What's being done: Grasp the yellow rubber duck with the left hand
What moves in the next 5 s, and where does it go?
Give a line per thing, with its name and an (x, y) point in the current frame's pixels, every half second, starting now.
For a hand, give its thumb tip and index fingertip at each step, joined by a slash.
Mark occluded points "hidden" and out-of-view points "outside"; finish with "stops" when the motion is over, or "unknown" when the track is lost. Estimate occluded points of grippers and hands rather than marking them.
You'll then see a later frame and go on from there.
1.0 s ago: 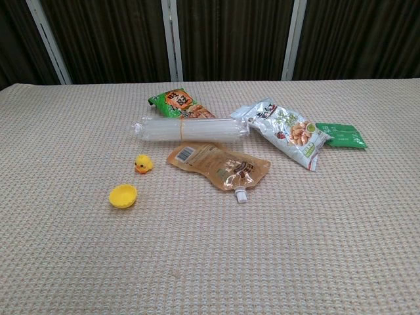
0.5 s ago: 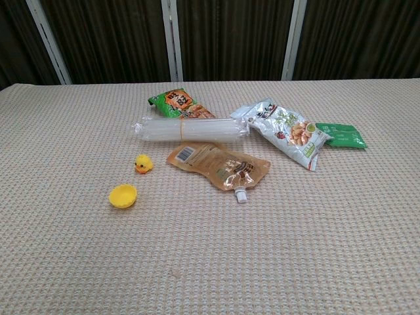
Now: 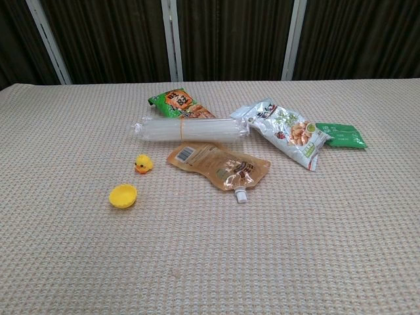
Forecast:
yellow rubber duck: (144, 164) (144, 164) (144, 164) (144, 164) (144, 164) (144, 164) (141, 164) (147, 152) (113, 176) (115, 185) (121, 192)
left robot hand: outside outside (34, 157)/(52, 119) (101, 155)/(115, 129) (126, 164)/(137, 142) (138, 173)/(147, 153) (140, 174)/(146, 157) (146, 162)/(152, 145) (110, 188)/(121, 170) (112, 196)/(122, 178) (118, 202)/(129, 184)

